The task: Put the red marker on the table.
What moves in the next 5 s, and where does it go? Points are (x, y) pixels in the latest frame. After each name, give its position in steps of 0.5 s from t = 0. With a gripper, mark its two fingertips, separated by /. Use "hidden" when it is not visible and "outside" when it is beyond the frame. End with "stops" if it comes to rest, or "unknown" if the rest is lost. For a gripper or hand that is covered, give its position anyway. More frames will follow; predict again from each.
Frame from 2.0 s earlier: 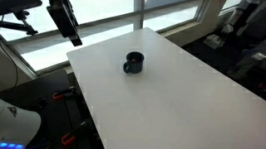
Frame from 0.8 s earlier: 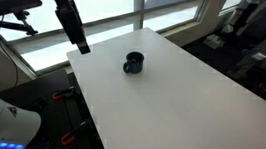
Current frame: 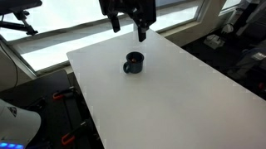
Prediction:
gripper: (142, 39)/(119, 31) (149, 39)/(126, 33) (155, 39)/(132, 34) (172, 30)/(149, 26) (165, 27)/(146, 21) (153, 30)/(136, 23) (147, 38)/(131, 31) (149, 49)/(133, 42) (151, 53)/(135, 47) (150, 55)/(135, 49) (153, 47)/(137, 43)

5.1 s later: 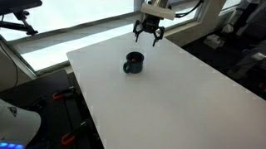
red marker: (135, 63) (135, 63) (135, 63) (135, 63) (135, 63) (135, 63) (135, 63) (134, 63) (134, 63) (133, 55) (130, 40)
gripper: (153, 46)/(137, 42) (147, 40)/(132, 37) (141, 44)/(127, 39) (137, 50)/(124, 45) (137, 55)/(124, 50) (137, 57)/(124, 52) (139, 58)/(127, 53) (139, 61)/(128, 57) (134, 61)/(131, 60) (135, 58)/(132, 57) (131, 36)/(127, 35)

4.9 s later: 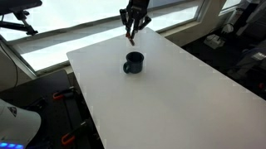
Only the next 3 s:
red marker: (130, 40) (129, 50) (131, 73) (138, 79) (138, 81) (139, 83) (139, 84)
gripper: (132, 39)/(128, 37) (128, 50)/(124, 48) (131, 73)/(128, 71) (138, 79)/(136, 77) (142, 81)/(137, 77) stops

